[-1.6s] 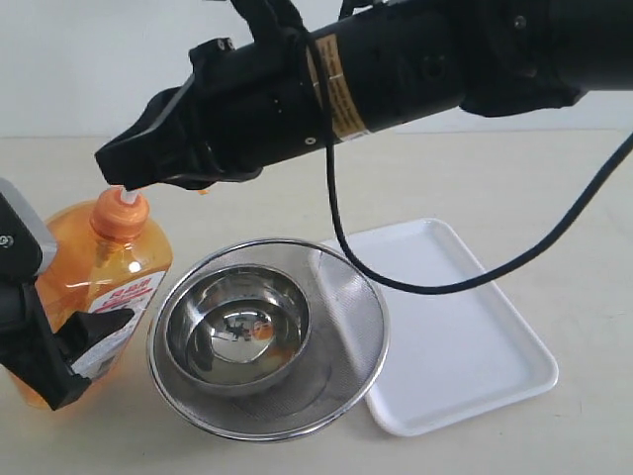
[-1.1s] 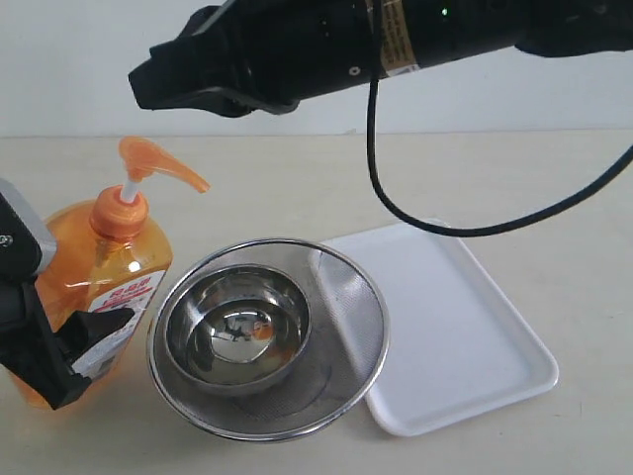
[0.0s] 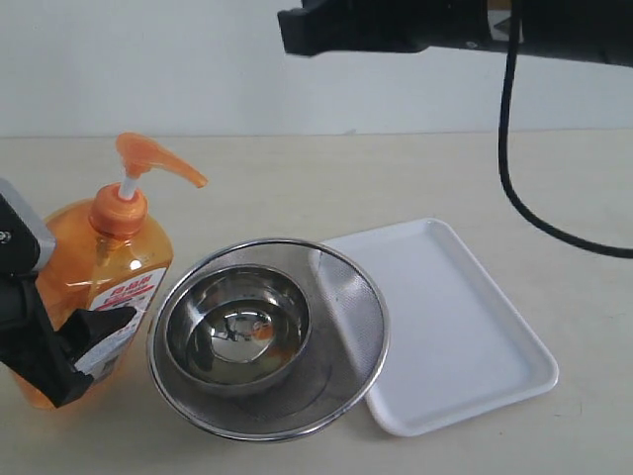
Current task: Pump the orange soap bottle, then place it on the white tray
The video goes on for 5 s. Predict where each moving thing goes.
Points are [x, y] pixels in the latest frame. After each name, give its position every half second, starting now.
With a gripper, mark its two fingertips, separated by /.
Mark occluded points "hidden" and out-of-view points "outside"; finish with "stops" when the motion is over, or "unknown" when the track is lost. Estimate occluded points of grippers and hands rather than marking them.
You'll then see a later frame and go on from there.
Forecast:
orange soap pump bottle: [95, 284] [95, 284] [95, 284] [95, 284] [94, 285] [94, 286] [91, 286] [88, 288] [85, 291] [83, 295] [89, 291]
robot's left gripper: [77, 253]/[123, 308] [77, 253]/[124, 307] [77, 253]/[124, 307] [77, 253]/[124, 308] [76, 253]/[123, 308] [76, 254]/[123, 309] [76, 254]/[122, 310] [74, 256]/[119, 311] [67, 260]/[112, 316] [69, 259]/[113, 316] [77, 253]/[123, 308]
robot's right gripper: outside [445, 77]/[446, 77] [194, 74]/[194, 74] [140, 135]/[141, 135] [140, 133]/[140, 133] [143, 139]/[143, 139] [130, 146]/[131, 146] [123, 165]/[123, 165] [127, 180]/[127, 180] [134, 171]/[134, 171] [136, 142]/[136, 142]

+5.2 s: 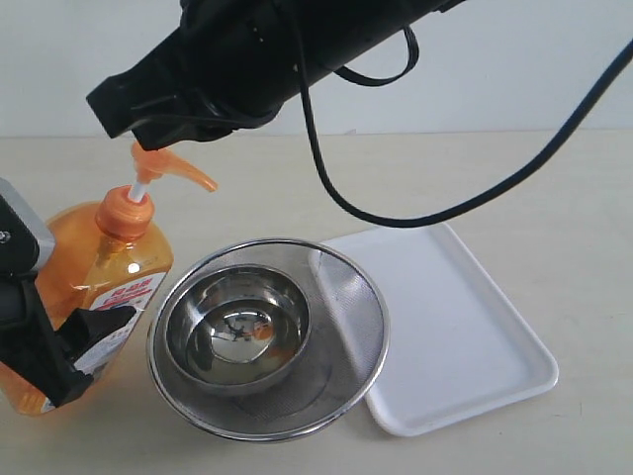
orange soap pump bottle: [91, 289] [91, 289] [90, 290] [86, 293] [82, 296] [80, 299] [83, 301] [82, 295] stops
robot's left gripper: [77, 253]/[123, 308] [77, 253]/[123, 308] [76, 253]/[123, 308] [75, 255]/[121, 310] [72, 257]/[117, 313] [66, 262]/[110, 318] [79, 252]/[125, 307] [75, 253]/[124, 304] stops
robot's right gripper: [137, 131]/[138, 131] [164, 127]/[165, 127] [151, 146]/[151, 146] [139, 158]/[139, 158] [139, 168]/[140, 168] [139, 184]/[140, 184] [130, 207]/[130, 207] [171, 33]/[171, 33] [385, 81]/[385, 81] [499, 229]/[499, 229] [494, 336]/[494, 336]

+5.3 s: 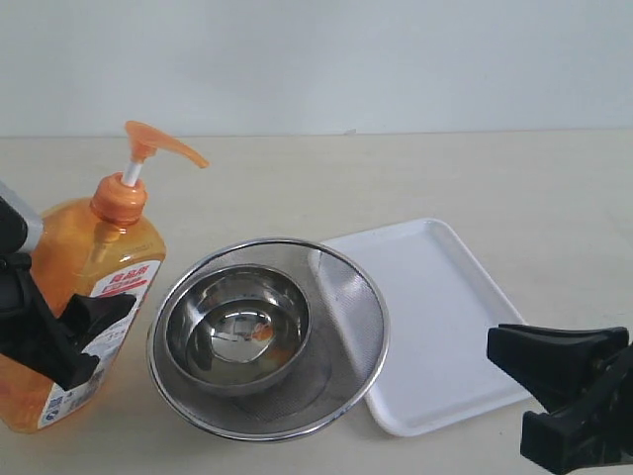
orange soap pump bottle: [81, 292] [78, 263] [80, 252] [80, 248] [77, 255] [71, 256] [80, 263] [90, 266] stops
robot's left gripper: [72, 253]/[124, 299] [63, 229]/[126, 249] [62, 220]/[125, 236] [62, 216]/[126, 231] [61, 225]/[123, 240] [51, 230]/[115, 246] [63, 239]/[125, 254] [80, 241]/[140, 254] stops
robot's right gripper: [494, 340]/[494, 340] [581, 255]/[581, 255] outside stops

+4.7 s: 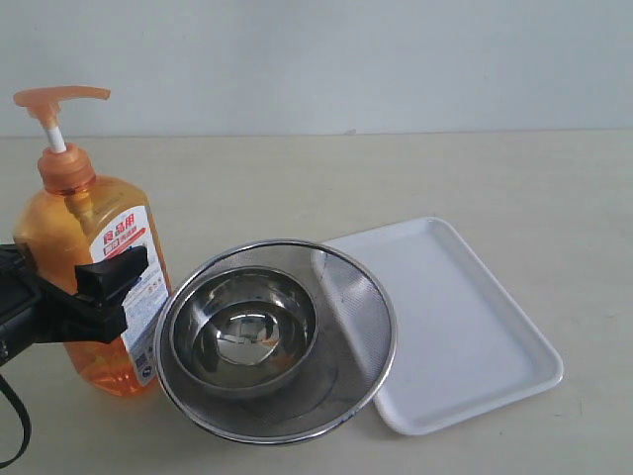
orange soap pump bottle: [92, 264] [92, 264] [92, 264] [92, 264] [92, 264] [92, 264] [98, 247] [130, 160] [161, 74] [244, 15] [424, 63]
steel mesh strainer: [275, 341] [275, 341] [275, 341] [275, 341] [275, 341] [275, 341] [276, 342] [280, 346] [284, 349] stops
small steel bowl: [244, 332] [244, 332] [244, 332] [244, 332] [244, 332] [244, 332] [245, 332] [249, 335] [252, 338] stops
robot's left gripper: [80, 241]/[140, 254] [80, 241]/[140, 254] [80, 241]/[140, 254] [80, 241]/[140, 254] [80, 241]/[140, 254] [80, 241]/[140, 254] [81, 241]/[140, 255] [65, 205]/[128, 219] [78, 12]/[143, 20] outside outside/[491, 18]

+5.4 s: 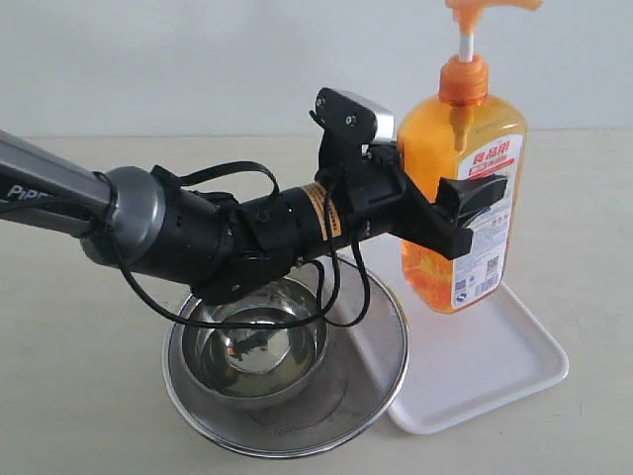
orange soap pump bottle: [461, 178] [450, 209] [450, 215] [446, 216] [443, 216] [441, 216] [439, 216] stops
robot's left gripper: [447, 149]/[501, 179] [432, 182]/[483, 212] [432, 176]/[490, 210] [421, 141]/[491, 178] [406, 130]/[482, 165] [400, 137]/[488, 177] [377, 132]/[468, 172] [355, 160]/[451, 212] [208, 198]/[304, 248] [143, 312]/[151, 314] [121, 355]/[127, 356]

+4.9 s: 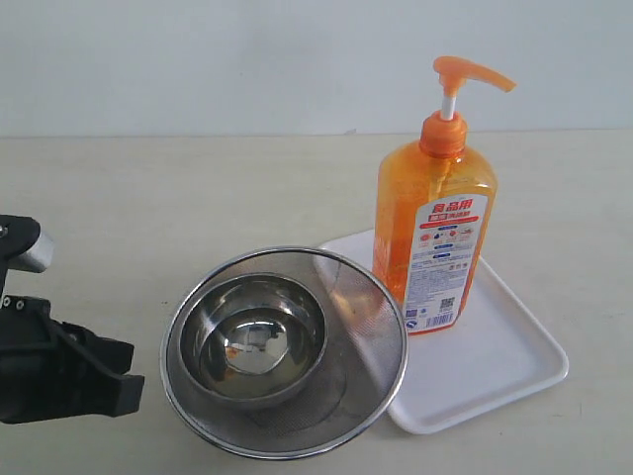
steel mesh strainer: [284, 352] [284, 352] [284, 352] [284, 352] [283, 348] [278, 328] [273, 316] stops
small steel bowl: [252, 340] [252, 340] [252, 340] [252, 340] [252, 336] [247, 318] [243, 309] stops
robot's left gripper: [122, 352]/[127, 354] [118, 450]/[123, 452] outside outside outside [246, 443]/[249, 447] [253, 443]/[256, 446] [219, 461]/[222, 466] [201, 412]/[203, 418] [173, 358]/[177, 364] outside

